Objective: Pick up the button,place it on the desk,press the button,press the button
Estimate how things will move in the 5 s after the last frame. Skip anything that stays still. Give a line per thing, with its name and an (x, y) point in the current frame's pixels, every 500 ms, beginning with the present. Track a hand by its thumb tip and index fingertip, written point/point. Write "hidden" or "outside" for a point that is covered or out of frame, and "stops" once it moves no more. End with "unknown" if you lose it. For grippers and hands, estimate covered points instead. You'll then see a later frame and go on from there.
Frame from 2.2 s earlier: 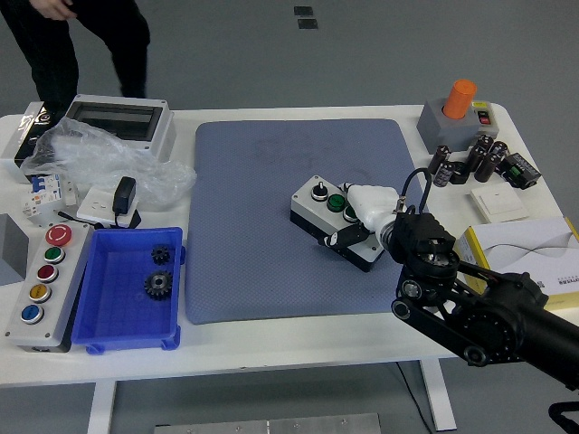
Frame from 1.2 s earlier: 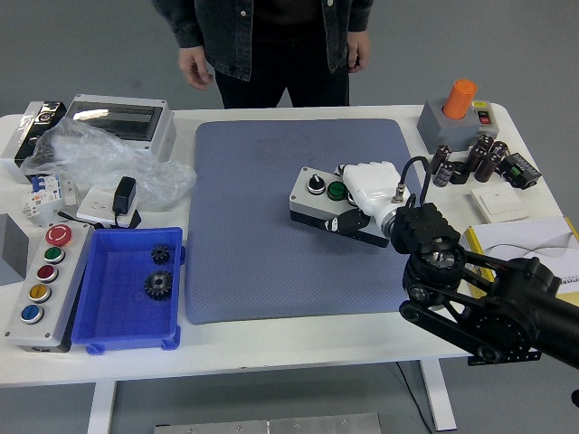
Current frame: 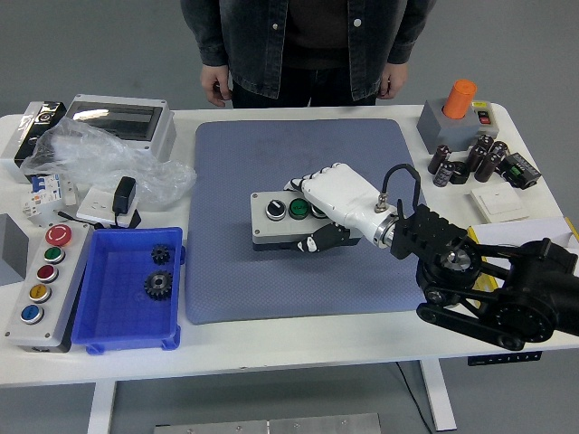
grey four-button control box: (306, 219) (315, 215) (318, 223) (319, 226) (320, 231) (319, 230) (317, 227) (316, 227) (316, 227) stops
white and black robot hand: (295, 247)/(285, 188) (306, 241)/(296, 185) (308, 246)/(298, 192) (309, 249)/(300, 195) (310, 254)/(301, 200) (310, 253)/(300, 199) (312, 249)/(295, 194) (316, 248)/(290, 190) (318, 249)/(295, 192) (320, 249)/(305, 196) (320, 249)/(307, 195)

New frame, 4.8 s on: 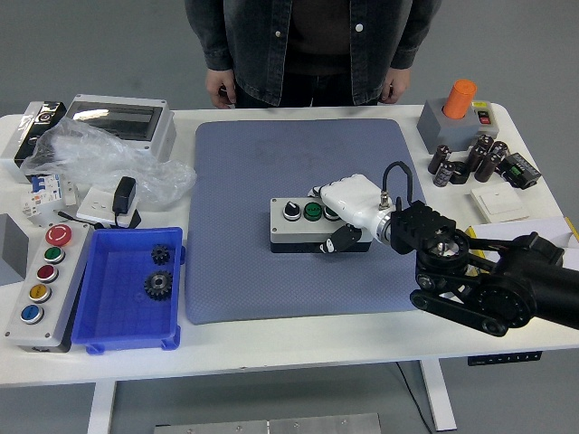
white and black robot hand: (320, 248)/(308, 194) (319, 250)/(305, 196) (318, 251)/(304, 197) (308, 248)/(298, 193) (305, 228)/(301, 161) (345, 205)/(359, 138) (373, 223)/(373, 178) (372, 224)/(352, 203) (365, 235)/(346, 213) (364, 226)/(352, 202) (368, 224)/(356, 201)
human hand on the left: (233, 100)/(228, 108) (233, 100)/(228, 108) (233, 100)/(228, 108) (233, 100)/(229, 108) (233, 100)/(229, 108) (233, 100)/(229, 108) (231, 100)/(227, 108) (233, 77)/(230, 86) outside outside outside
human hand on the right: (384, 99)/(384, 103) (383, 98)/(383, 103) (383, 98)/(383, 103) (383, 98)/(383, 103) (384, 99)/(384, 104) (384, 99)/(384, 104) (382, 99)/(382, 105) (377, 99)/(378, 105) (277, 85)/(283, 94) (3, 60)/(8, 61) outside

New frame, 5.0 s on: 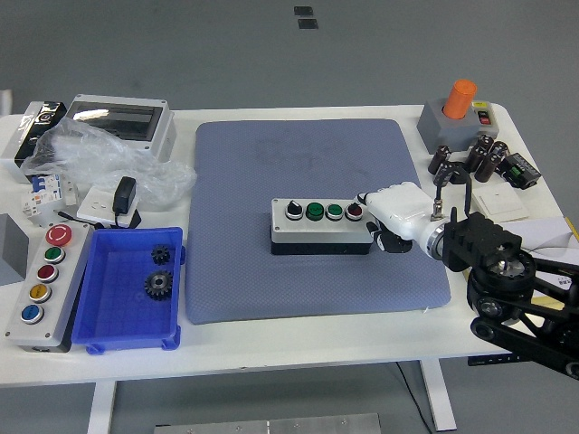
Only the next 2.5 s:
white and black robot hand: (368, 224)/(356, 201) (366, 219)/(349, 201) (365, 184)/(346, 163) (363, 152)/(373, 103) (437, 118)/(419, 92) (504, 74)/(460, 69)

